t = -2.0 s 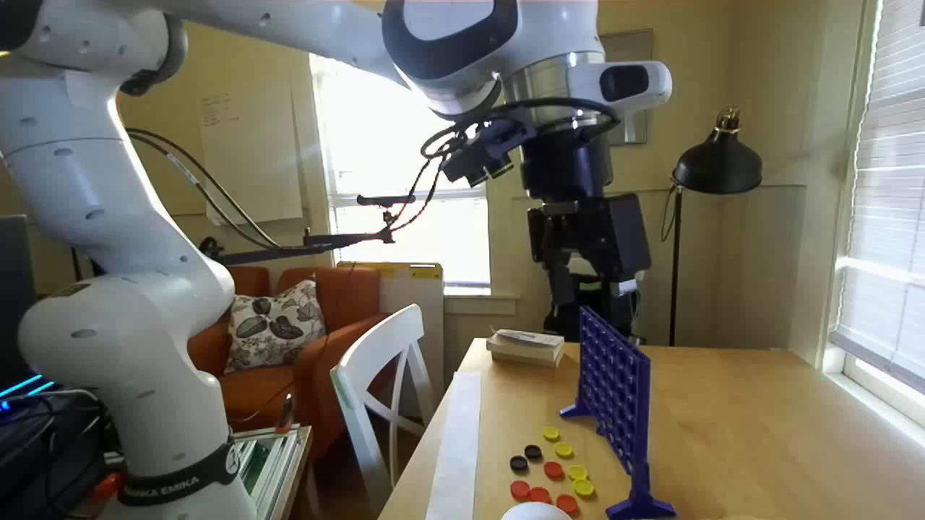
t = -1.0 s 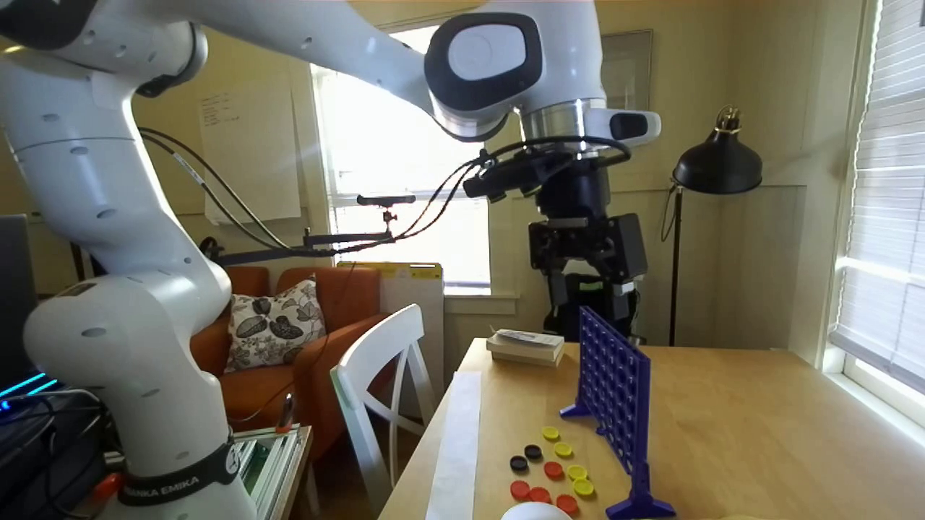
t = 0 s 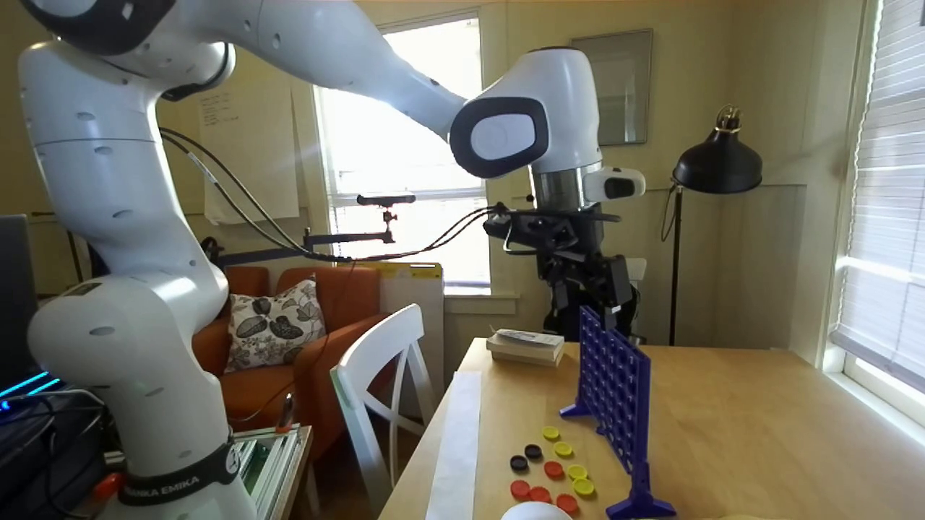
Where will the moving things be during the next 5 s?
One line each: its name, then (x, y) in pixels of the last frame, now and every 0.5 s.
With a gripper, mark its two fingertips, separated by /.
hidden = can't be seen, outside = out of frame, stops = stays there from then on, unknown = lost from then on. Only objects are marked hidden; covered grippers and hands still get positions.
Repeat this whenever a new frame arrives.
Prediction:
gripper: (609, 328)/(565, 310) (609, 328)/(565, 310) (588, 351)/(555, 326) (557, 391)/(538, 361) (553, 422)/(537, 387) (552, 431)/(535, 397) (549, 439)/(532, 404) (552, 458)/(534, 422) (552, 470)/(532, 434) (562, 475)/(540, 440) (569, 482)/(547, 445)

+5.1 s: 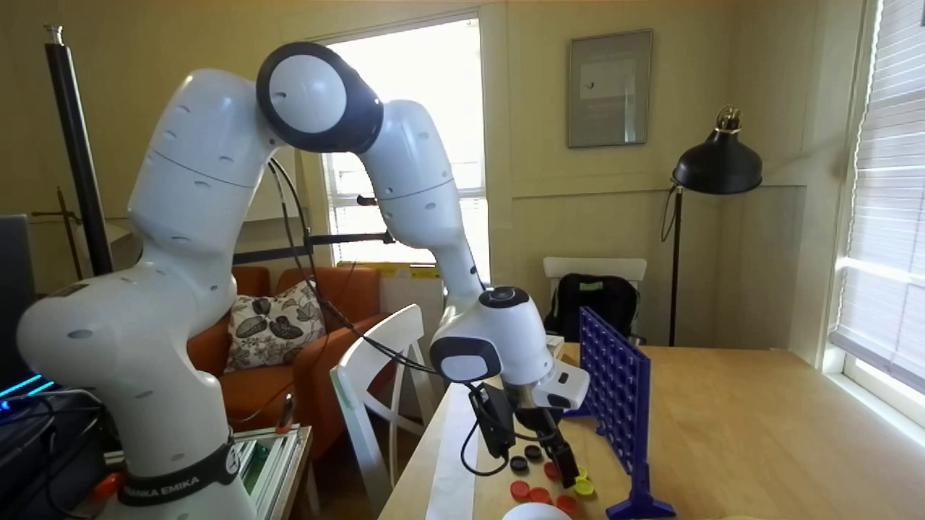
red game disc: (554, 471) (555, 472) (556, 474) (557, 474) (557, 476) (558, 477) (559, 477) (561, 470) (563, 446) (565, 423) (567, 395)
gripper: (569, 483)/(547, 446) (567, 482)/(550, 452) (568, 480)/(557, 461) (570, 483)/(553, 455) (570, 483)/(560, 466) (572, 488)/(551, 454) (572, 489)/(561, 471) (571, 482)/(562, 468) (567, 471)/(558, 458) (574, 433)/(564, 422) (578, 395)/(567, 386)

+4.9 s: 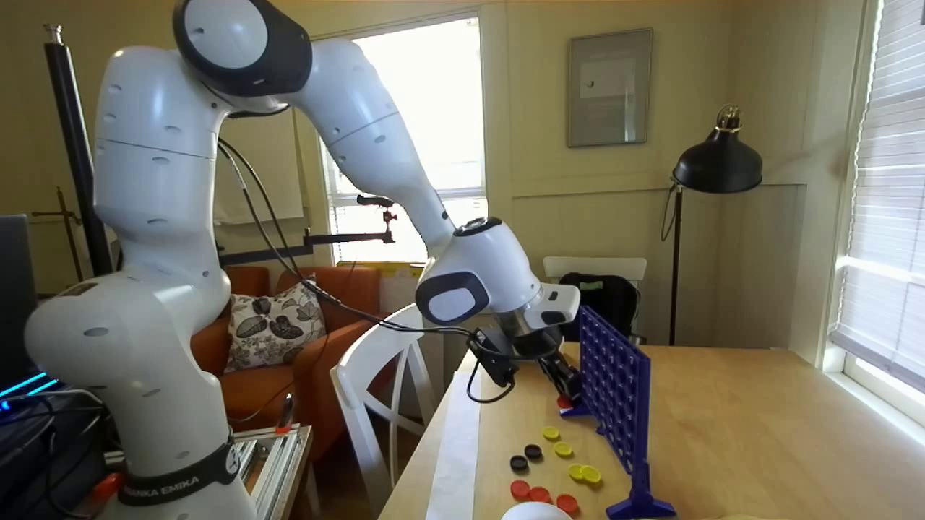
red game disc: (565, 403) (571, 374) (580, 347) (585, 328) (592, 322) (599, 325) (604, 333) (610, 340) (615, 342) (622, 341) (625, 341)
gripper: (577, 404)/(567, 394) (584, 374)/(573, 366) (592, 345)/(581, 339) (598, 324)/(588, 318) (607, 317)/(597, 310) (614, 317)/(604, 310) (618, 327)/(607, 318) (622, 334)/(610, 324) (626, 334)/(614, 324) (634, 329)/(622, 320) (634, 330)/(621, 321)

